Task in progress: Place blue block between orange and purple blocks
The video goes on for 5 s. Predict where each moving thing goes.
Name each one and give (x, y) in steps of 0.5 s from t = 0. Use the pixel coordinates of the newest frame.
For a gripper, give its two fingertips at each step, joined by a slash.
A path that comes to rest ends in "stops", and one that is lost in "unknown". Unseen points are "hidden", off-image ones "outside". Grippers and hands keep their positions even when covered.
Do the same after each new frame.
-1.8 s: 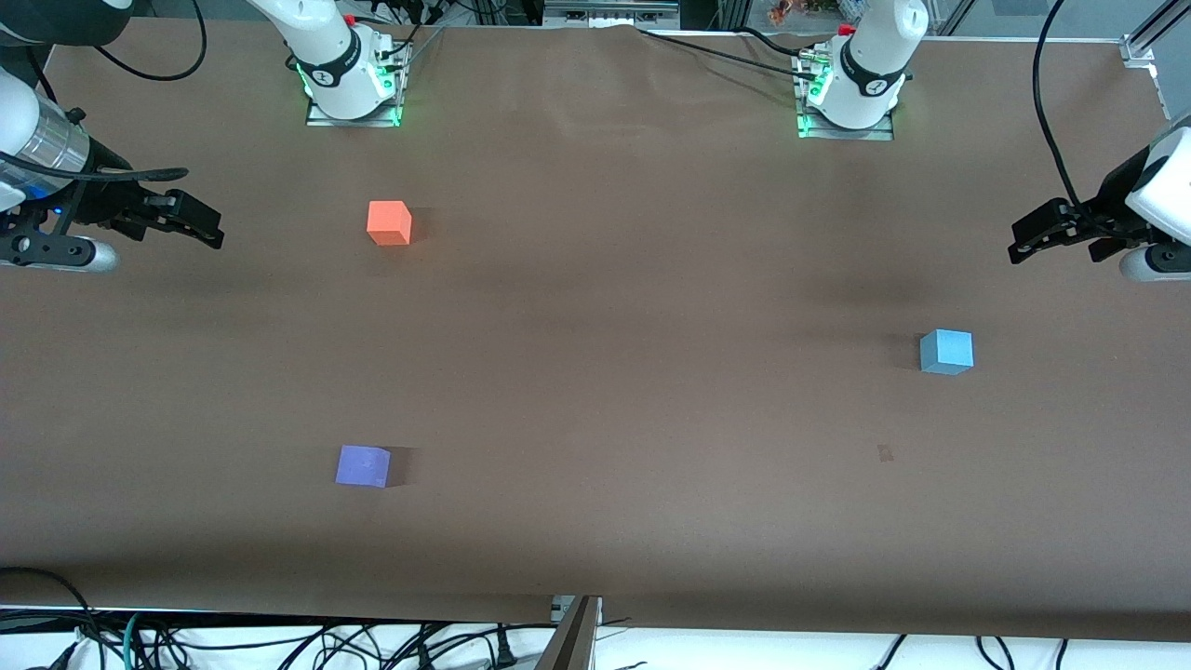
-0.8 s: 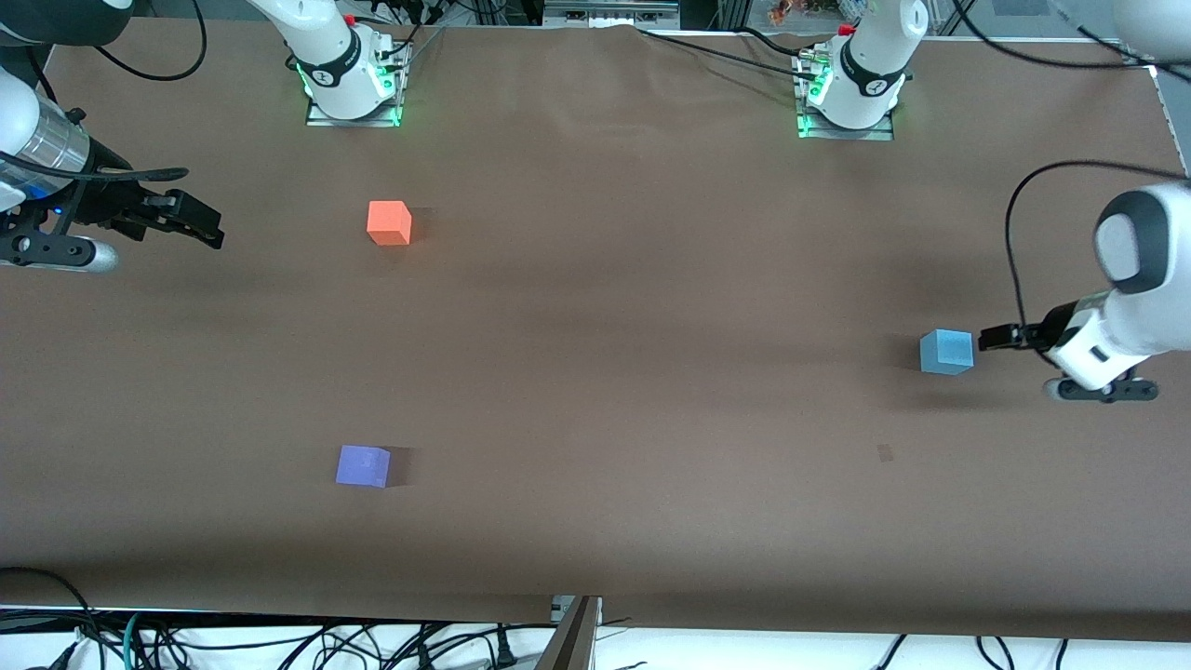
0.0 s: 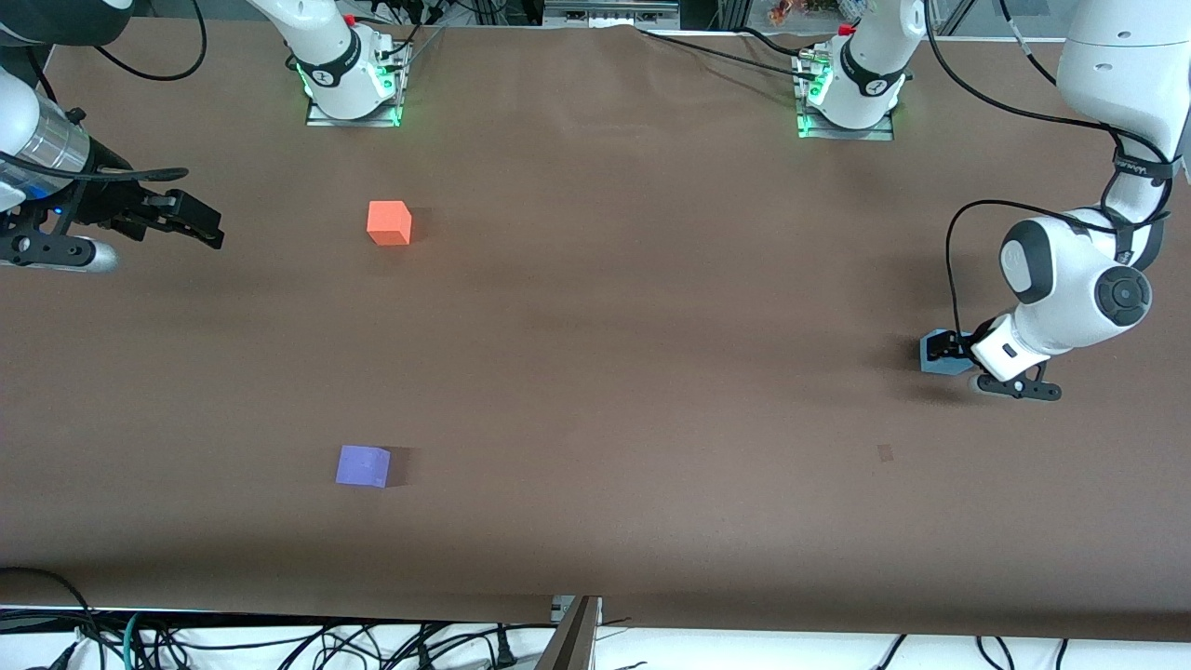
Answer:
blue block: (947, 352) (941, 355) (878, 358) (752, 345) (667, 330) (646, 331) stops
robot's left gripper: (932, 356)/(980, 363) (929, 356)/(963, 361) (893, 369)/(920, 373) (733, 346)/(762, 344) (637, 324)/(665, 325) (628, 339)/(666, 339) (732, 364)/(789, 355) (881, 337)/(944, 319) (969, 278)/(1035, 263) (1025, 250)/(1095, 242) (1028, 247)/(1099, 240)
robot's right gripper: (147, 235)/(217, 242) (147, 235)/(217, 242) (147, 235)/(217, 242) (148, 236)/(218, 243) (151, 239)/(221, 246) (146, 239)/(216, 247) (148, 242)/(218, 250) (235, 268)/(301, 274) (450, 311)/(511, 325) (593, 344)/(644, 357) (625, 337)/(673, 345)

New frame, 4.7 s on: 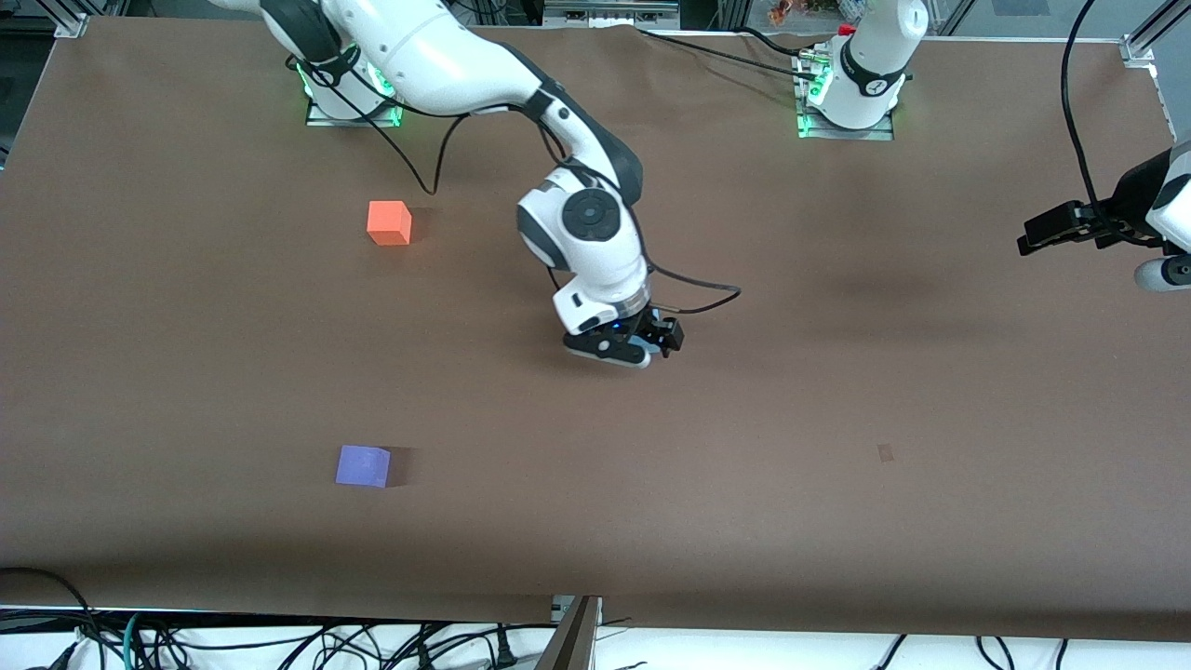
blue block: (642, 331) (642, 331) (641, 331) (627, 334) (536, 361) (422, 361) (387, 340) (382, 332) stops
robot's right gripper: (614, 342)/(663, 353) (622, 336)/(671, 343) (617, 333)/(665, 335) (613, 340)/(643, 340) (527, 361)/(560, 362) (380, 368)/(414, 368) (369, 340)/(399, 339) (365, 338)/(394, 338) (360, 338)/(389, 339) (349, 337)/(396, 340) (295, 303)/(355, 308)

